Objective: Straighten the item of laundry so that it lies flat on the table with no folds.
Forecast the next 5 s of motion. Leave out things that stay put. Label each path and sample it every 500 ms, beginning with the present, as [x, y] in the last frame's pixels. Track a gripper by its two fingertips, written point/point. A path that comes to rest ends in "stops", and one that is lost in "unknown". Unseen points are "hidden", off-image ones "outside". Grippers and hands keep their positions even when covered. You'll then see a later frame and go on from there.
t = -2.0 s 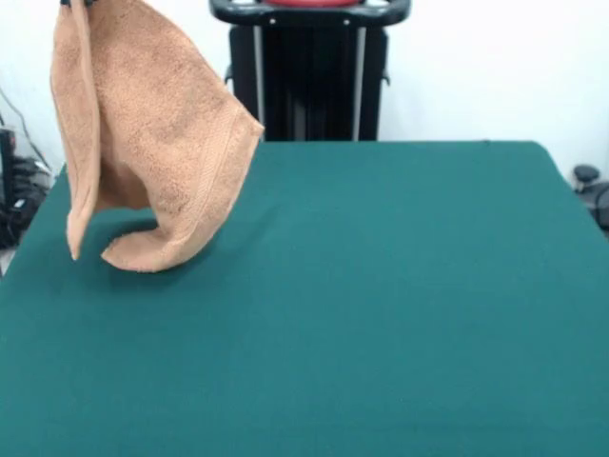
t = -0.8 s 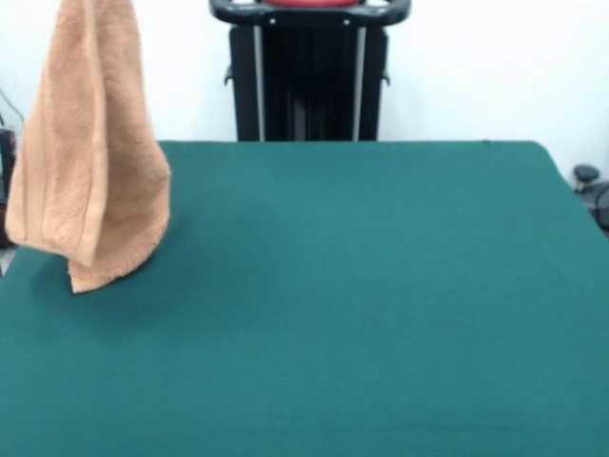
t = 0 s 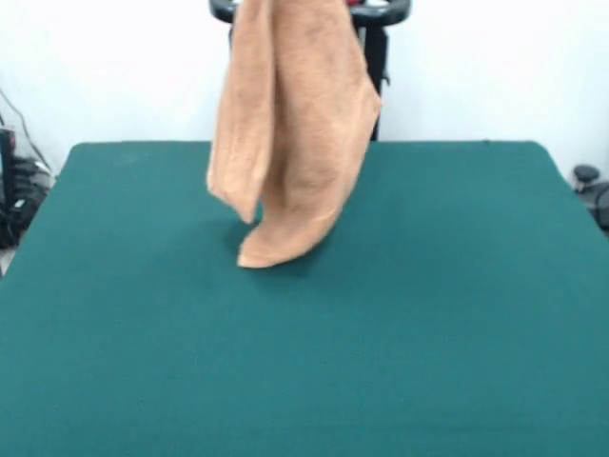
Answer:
orange towel: [293, 124] [346, 122] [234, 126] [132, 155] [136, 163] [139, 161] [174, 162] [234, 166] [296, 169] [386, 157] [469, 129]
gripper: outside outside outside [30, 65]/[30, 65] [43, 96]/[43, 96] [57, 73]/[57, 73] [168, 52]/[168, 52] [311, 59]/[311, 59] [379, 55]/[379, 55] [455, 27]/[455, 27] outside

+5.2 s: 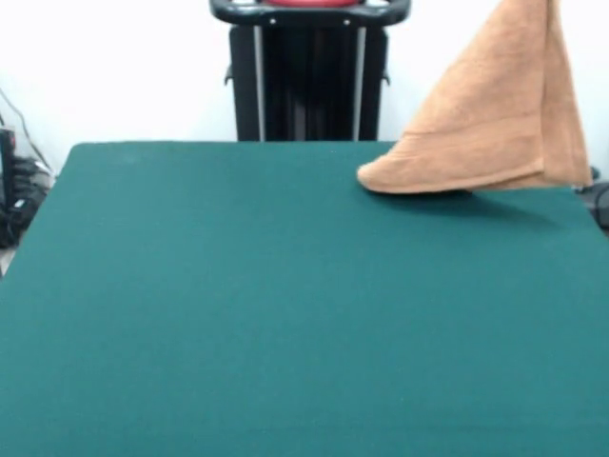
orange towel: [501, 116] [449, 118] [345, 123] [122, 133] [82, 136] [70, 151] [45, 169] [21, 185] [10, 204] [8, 228] [6, 249]

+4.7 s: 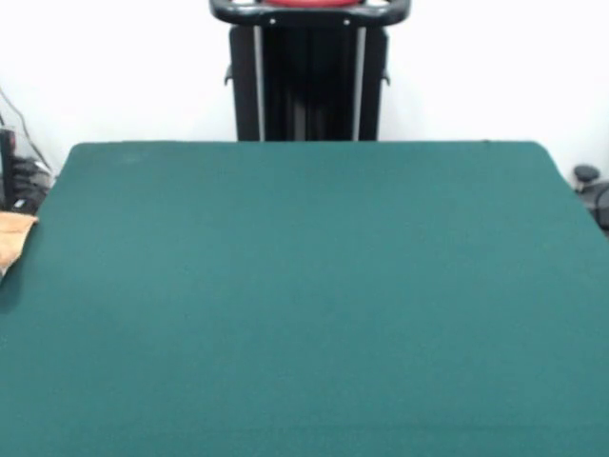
orange towel: [8, 236] [6, 257] [6, 259] [5, 261] hidden hidden hidden [10, 86] [13, 72] [26, 73] [47, 83]

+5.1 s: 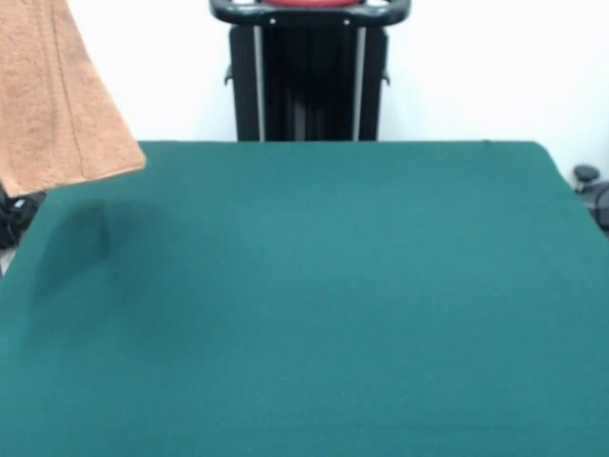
orange towel: [51, 86] [86, 95] [147, 97] [187, 103] [205, 117] [126, 129] [225, 171] [176, 190] [133, 196] [105, 192] [63, 179]
gripper: outside outside outside outside outside outside outside [189, 43]/[189, 43] [105, 35]/[105, 35] [65, 11]/[65, 11] outside

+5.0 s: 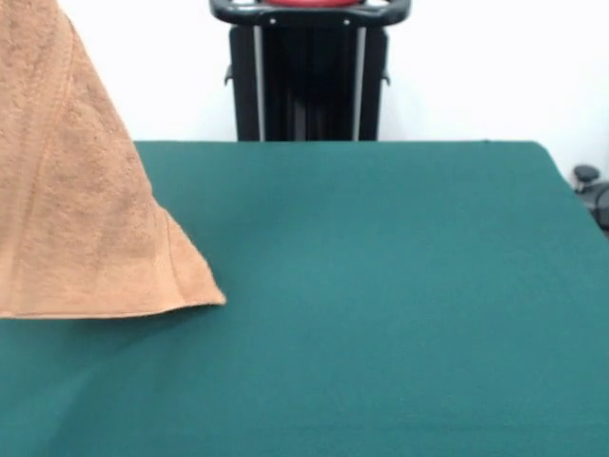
orange towel: [63, 179] [42, 171] [25, 175] [44, 166] [140, 126] [161, 101] [162, 92] [144, 86] [162, 88] [155, 100] [183, 108]

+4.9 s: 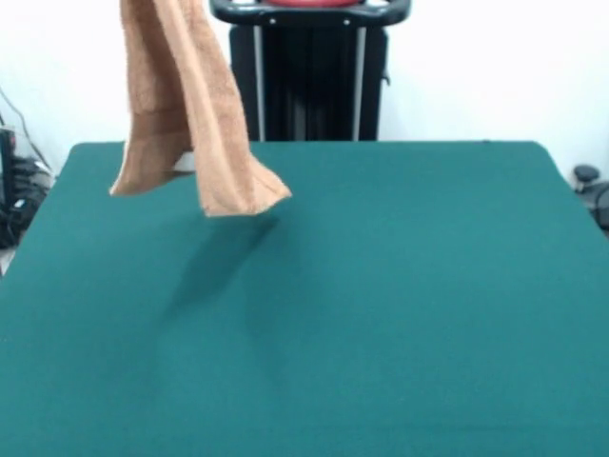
orange towel: [190, 103] [152, 127] [120, 150] [217, 152] [314, 82] [293, 39] [301, 21] [288, 13] [310, 9] [333, 7] [340, 6]

